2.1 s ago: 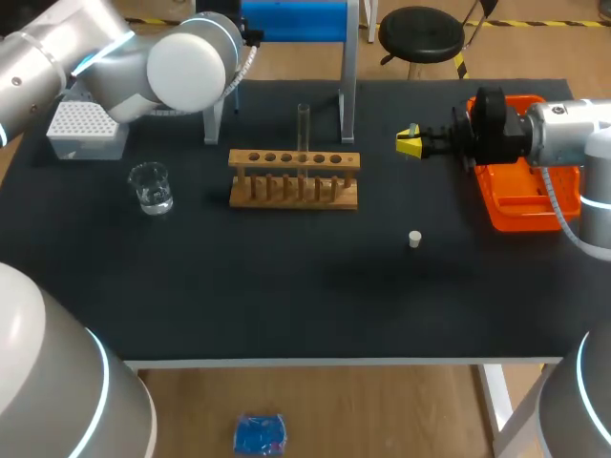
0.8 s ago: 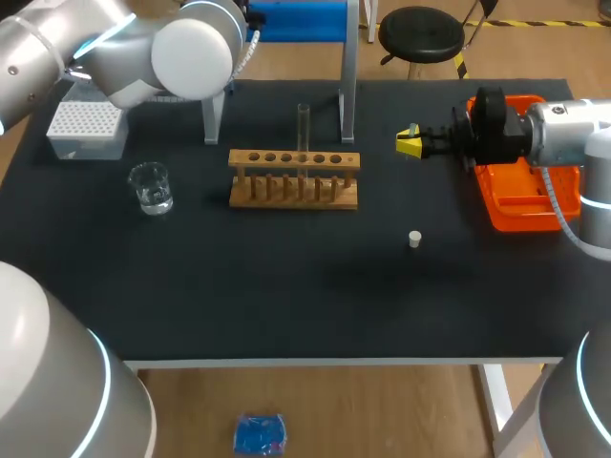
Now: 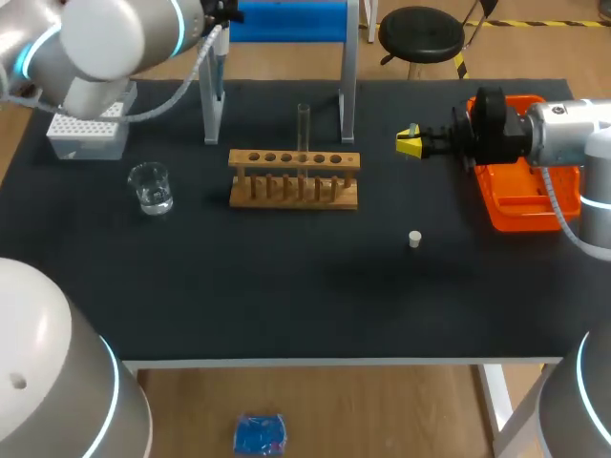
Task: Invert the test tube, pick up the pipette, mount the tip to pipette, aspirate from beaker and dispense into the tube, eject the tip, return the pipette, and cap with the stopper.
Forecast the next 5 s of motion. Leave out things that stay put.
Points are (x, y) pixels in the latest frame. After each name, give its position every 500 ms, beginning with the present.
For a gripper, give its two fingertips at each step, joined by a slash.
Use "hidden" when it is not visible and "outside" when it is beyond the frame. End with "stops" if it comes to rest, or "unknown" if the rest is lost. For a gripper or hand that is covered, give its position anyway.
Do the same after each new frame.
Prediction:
white and blue pipette: (220, 29) (212, 35) (206, 31) (219, 21) (251, 7) (272, 17) (291, 33) (302, 44) (309, 52) stops
robot's left gripper: outside/(231, 1) (213, 2)/(224, 7) outside/(226, 6) outside/(226, 5) outside outside outside/(312, 8) (317, 7)/(316, 19) (324, 17)/(323, 28) stops

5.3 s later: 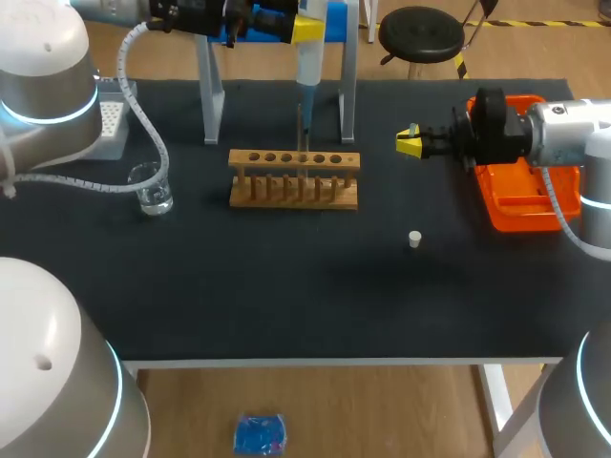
translucent blue pipette tip: (410, 142) (387, 152) (352, 152) (336, 151) (319, 150) (310, 148) (307, 146) stops
robot's right gripper: (393, 144)/(393, 141) (371, 155)/(370, 152) (337, 156)/(336, 153) (315, 160)/(314, 157) (301, 156)/(300, 153) (290, 151)/(290, 148) (291, 148)/(290, 145) (293, 149)/(292, 146) (292, 145)/(292, 142) stops

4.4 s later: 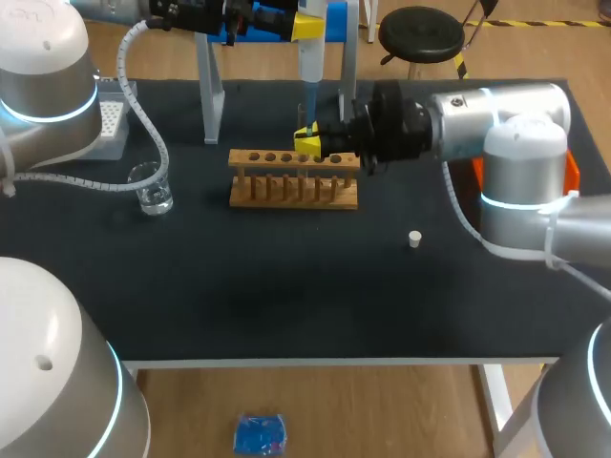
white and blue pipette: (312, 47) (312, 47) (313, 44) (313, 45) (312, 47) (311, 48) (311, 48) (311, 48) (289, 53) (234, 65) (185, 73)
translucent blue pipette tip: (308, 143) (308, 143) (310, 140) (310, 139) (309, 141) (307, 143) (307, 143) (307, 143) (287, 146) (237, 153) (196, 158)
robot's left gripper: (326, 12)/(325, 23) (327, 12)/(325, 23) (327, 9)/(326, 21) (327, 5)/(326, 16) (327, 14)/(326, 25) (327, 13)/(326, 25) (327, 13)/(326, 25) (327, 13)/(326, 25) (325, 14)/(324, 25) (261, 36)/(258, 49) (178, 41)/(173, 54)
robot's right gripper: (291, 143)/(291, 140) (291, 143)/(290, 140) (292, 139)/(292, 137) (295, 134)/(295, 131) (297, 144)/(295, 115) (320, 171)/(315, 129) (341, 195)/(335, 155) stops

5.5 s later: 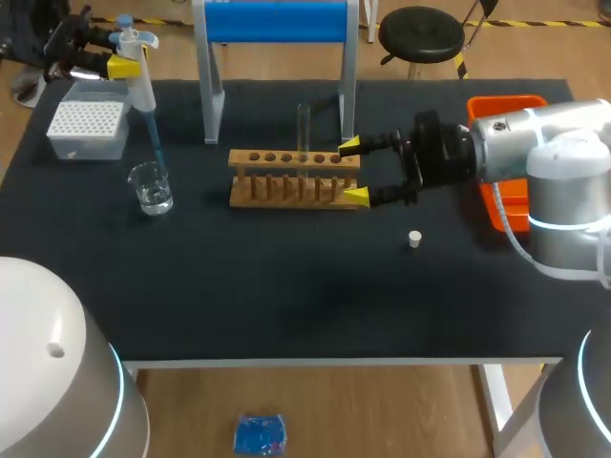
white and blue pipette: (139, 79) (129, 88) (128, 89) (128, 90) (127, 88) stops
translucent blue pipette tip: (160, 161) (151, 169) (149, 169) (147, 170) (146, 169) stops
robot's left gripper: (147, 53)/(141, 65) (136, 64)/(130, 74) (134, 65)/(129, 75) (133, 66)/(128, 76) (132, 62)/(127, 71) stops
robot's right gripper: (340, 194)/(335, 155) (340, 194)/(335, 155) (340, 194)/(335, 155) (340, 194)/(335, 155) (340, 194)/(335, 155) (340, 194)/(335, 155) (340, 193)/(336, 154) (288, 209)/(296, 170) (233, 216)/(246, 176) (204, 221)/(218, 183) (191, 224)/(205, 187)

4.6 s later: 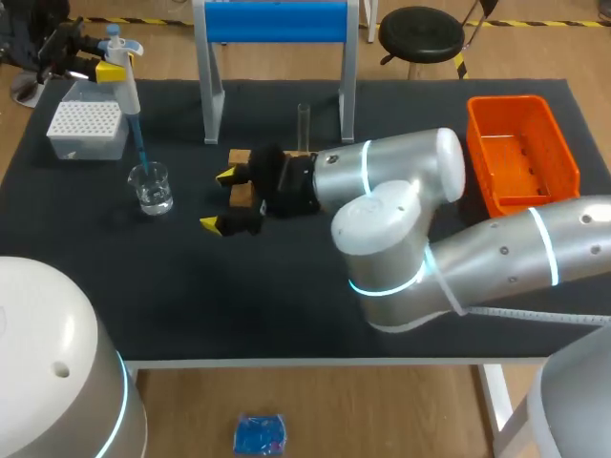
white and blue pipette: (126, 85) (126, 85) (126, 85) (127, 87) (126, 91) (132, 98) (133, 100) (132, 103) (132, 106) stops
translucent blue pipette tip: (145, 165) (145, 165) (145, 165) (145, 166) (143, 169) (150, 174) (151, 176) (151, 178) (151, 180) stops
robot's left gripper: (132, 61)/(127, 71) (132, 61)/(127, 71) (132, 61)/(127, 71) (132, 61)/(127, 71) (132, 67)/(127, 77) (139, 76)/(134, 85) (139, 78)/(134, 88) (137, 82)/(133, 92) (137, 86)/(133, 95) stops
robot's right gripper: (201, 222)/(215, 184) (189, 225)/(203, 188) stops

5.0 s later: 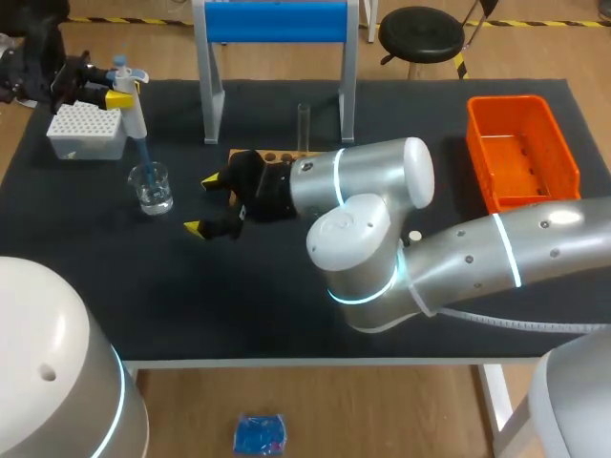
robot's right gripper: (185, 226)/(199, 189) (185, 226)/(199, 189) (185, 215)/(203, 176) (185, 188)/(205, 144) (200, 141)/(220, 95) (209, 107)/(221, 60) (191, 90)/(193, 46) (170, 73)/(172, 34) (151, 54)/(156, 31) (138, 45)/(138, 45) (122, 50)/(122, 50)

